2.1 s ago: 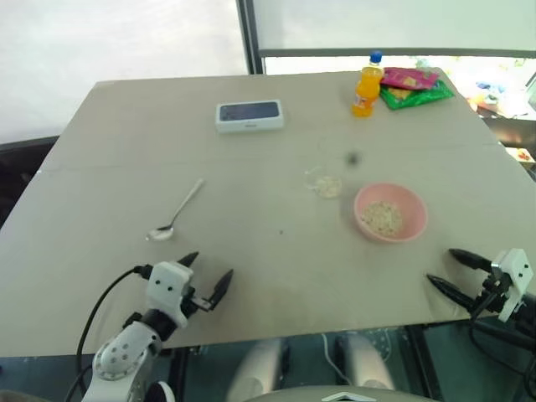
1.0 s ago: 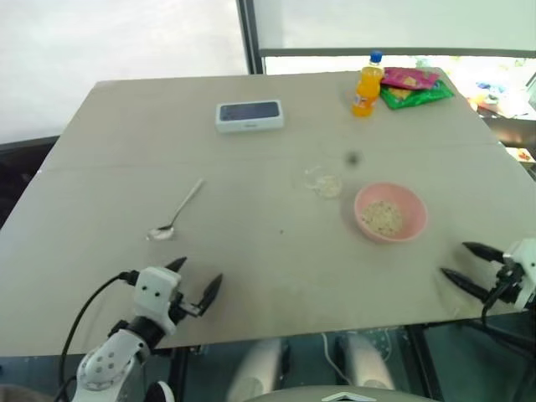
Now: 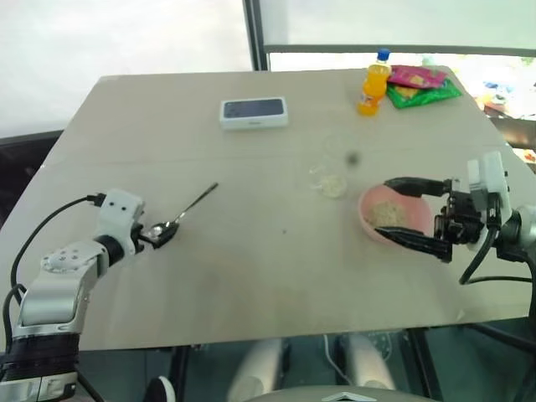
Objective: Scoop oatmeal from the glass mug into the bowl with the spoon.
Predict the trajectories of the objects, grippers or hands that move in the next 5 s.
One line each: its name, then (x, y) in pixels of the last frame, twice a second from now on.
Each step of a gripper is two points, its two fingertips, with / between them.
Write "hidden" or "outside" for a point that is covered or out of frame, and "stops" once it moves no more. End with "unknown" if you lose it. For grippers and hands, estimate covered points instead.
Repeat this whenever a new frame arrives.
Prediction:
metal spoon: (180, 214) (179, 209) (183, 193) (262, 152) (292, 206) (299, 211) (298, 209) (339, 205) (387, 154) (413, 152) (419, 155)
left gripper: (144, 211)/(178, 223) (170, 219)/(177, 224) (180, 203)/(184, 206) (257, 169)/(260, 173) (287, 218)/(291, 222) (291, 223)/(295, 227) (286, 215)/(289, 225) (248, 192)/(261, 206) (271, 185)/(286, 198) (293, 173)/(309, 187) (297, 164)/(314, 177)
right gripper: (374, 229)/(384, 183) (371, 229)/(380, 185) (363, 214)/(377, 173) (308, 171)/(328, 152) (284, 161)/(295, 143) (286, 168)/(291, 158) (294, 166)/(296, 161) (343, 164)/(347, 161) (412, 121)/(411, 116) (441, 122)/(441, 116) (446, 124)/(446, 119)

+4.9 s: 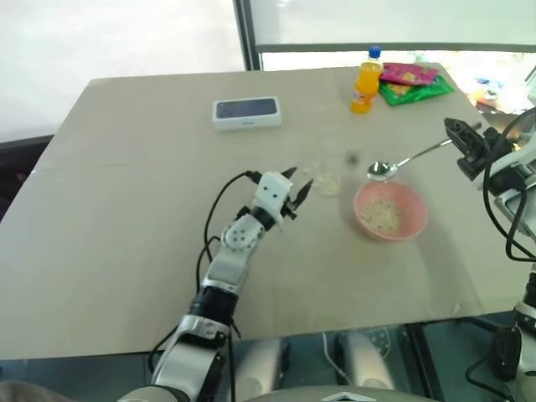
metal spoon: (418, 155) (423, 153) (421, 157) (421, 157) (387, 91) (349, 161) (336, 178) (345, 174) (355, 170) (369, 157) (380, 148)
glass mug: (328, 168) (329, 165) (324, 166) (322, 174) (327, 178) (330, 179) (327, 180) (329, 184) stops
left gripper: (296, 167)/(313, 179) (300, 155)/(317, 166) (288, 145)/(304, 157) (300, 150)/(303, 154) (305, 153)/(308, 158) (310, 155)/(313, 161) (307, 154)/(311, 160) (310, 155)/(314, 161) (312, 157)/(316, 162) (311, 155)/(314, 161) (307, 154)/(311, 159)
right gripper: (445, 125)/(445, 119) (449, 123)/(450, 117) (446, 129)/(447, 123) (446, 129)/(447, 123) (414, 44)/(415, 38) (348, 125)/(351, 121) (323, 152)/(327, 147) (343, 147)/(346, 142) (362, 142)/(365, 137) (384, 129)/(386, 125) (399, 121)/(401, 116)

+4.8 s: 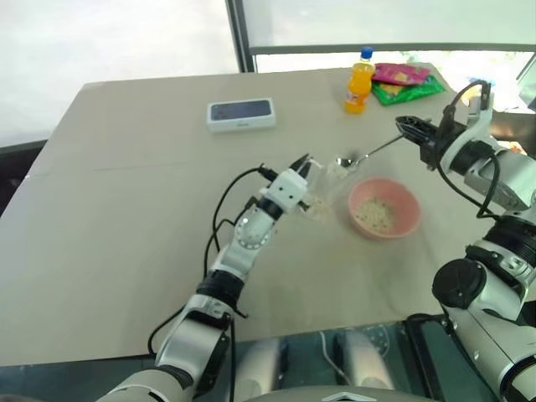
metal spoon: (378, 149) (384, 146) (410, 147) (415, 164) (415, 156) (393, 136) (360, 154) (340, 179) (333, 187) stops
left gripper: (308, 153)/(312, 159) (304, 154)/(308, 159) (307, 153)/(311, 159) (304, 154)/(308, 160) (302, 157)/(306, 162) (303, 161)/(307, 166) (305, 163)/(308, 168) (301, 168)/(309, 179) (292, 171)/(305, 183) (259, 198)/(274, 207) (232, 227)/(247, 235)
right gripper: (395, 122)/(397, 117) (405, 118)/(407, 113) (443, 120)/(445, 114) (425, 131)/(427, 126) (417, 119)/(420, 115) (399, 97)/(402, 92) (362, 108)/(365, 104) (352, 110)/(359, 104) (353, 112)/(364, 106) (408, 156)/(426, 149) (441, 206)/(462, 196)

